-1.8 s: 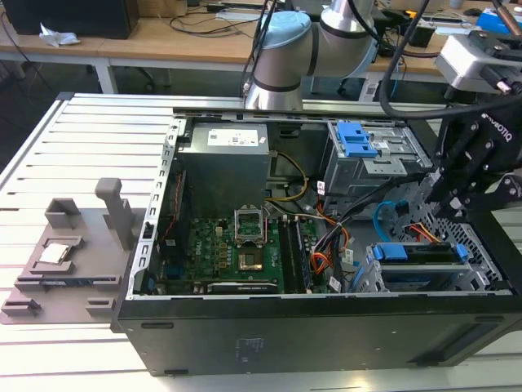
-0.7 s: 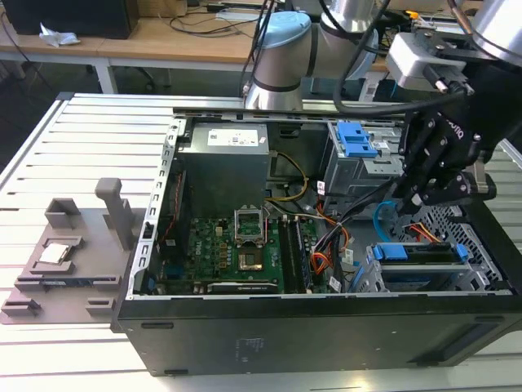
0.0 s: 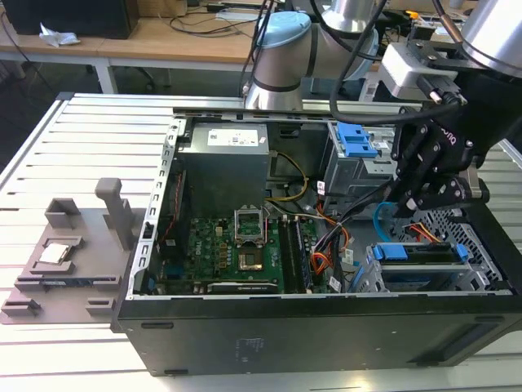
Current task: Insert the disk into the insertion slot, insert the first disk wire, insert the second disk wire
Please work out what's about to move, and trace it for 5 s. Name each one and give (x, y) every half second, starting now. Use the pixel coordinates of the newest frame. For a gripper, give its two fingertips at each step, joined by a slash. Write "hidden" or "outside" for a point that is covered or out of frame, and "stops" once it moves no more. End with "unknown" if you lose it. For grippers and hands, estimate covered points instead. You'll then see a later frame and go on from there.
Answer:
blue SATA cable with black connector: (387, 218) (387, 218) (387, 219) (387, 221) (388, 223) (390, 224) (392, 226) (395, 228) stops
gripper: (394, 201)/(401, 215) (395, 204)/(400, 212) (397, 206)/(399, 210) (397, 206)/(399, 210) (403, 220)/(405, 224) (409, 232)/(411, 236) (413, 234)/(415, 238) (421, 236)/(423, 241) (427, 240)/(429, 244) (431, 243)/(433, 247) (431, 243)/(433, 248)

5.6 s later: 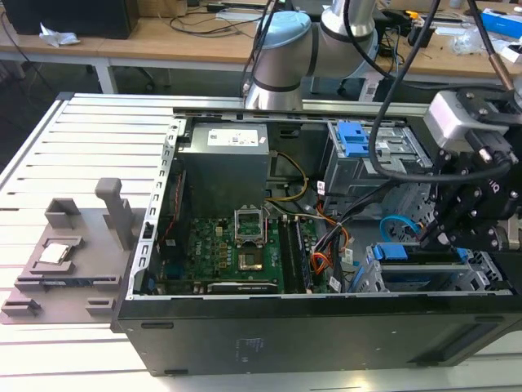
gripper: (429, 239)/(431, 244) (431, 237)/(433, 242) (430, 234)/(434, 244) (428, 234)/(435, 244) (424, 228)/(430, 238) (422, 224)/(428, 234) (420, 225)/(426, 235) (421, 227)/(424, 232) (421, 228)/(424, 232) (427, 240)/(430, 245) (426, 240)/(429, 245)

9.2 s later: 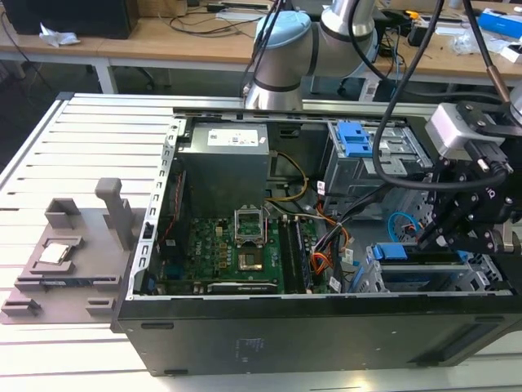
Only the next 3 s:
gripper: (427, 242)/(429, 247) (426, 243)/(428, 248) (426, 243)/(428, 248) (426, 243)/(428, 248) (429, 230)/(436, 244) (441, 216)/(442, 220) (446, 210)/(446, 211)

